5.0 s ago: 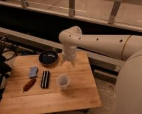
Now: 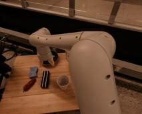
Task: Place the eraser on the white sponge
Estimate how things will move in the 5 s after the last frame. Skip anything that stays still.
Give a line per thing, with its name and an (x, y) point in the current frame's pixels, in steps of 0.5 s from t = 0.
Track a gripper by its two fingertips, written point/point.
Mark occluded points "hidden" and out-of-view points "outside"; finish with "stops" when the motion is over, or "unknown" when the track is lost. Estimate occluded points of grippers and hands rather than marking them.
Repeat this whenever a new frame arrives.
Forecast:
robot's right gripper: (41, 67)/(54, 65) (40, 69)/(53, 67) (40, 70)/(53, 69) (40, 71)/(53, 70) (40, 72)/(53, 71) (40, 73)/(53, 72) (40, 75)/(52, 74) (40, 77)/(52, 76) (38, 75)/(51, 74) (40, 77)/(52, 76) (39, 79)/(51, 78)

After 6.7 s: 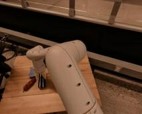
black eraser with white stripes: (42, 80) (40, 79) (38, 77) (36, 76) (35, 74) (33, 73) (31, 71) (30, 70) (29, 71) stops
robot's right gripper: (41, 79)/(43, 79) (39, 73)/(40, 73) (33, 68)/(35, 68) (33, 70)/(35, 69) (33, 70)/(34, 70) (33, 72)/(35, 71) (33, 71)/(35, 71) (27, 68)/(29, 68) (25, 69)/(31, 68) (25, 70)/(32, 69) (24, 71)/(31, 69)

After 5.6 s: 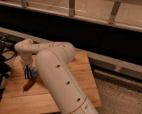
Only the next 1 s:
robot's right gripper: (24, 71)/(31, 70) (22, 72)/(33, 70) (22, 71)/(36, 69)

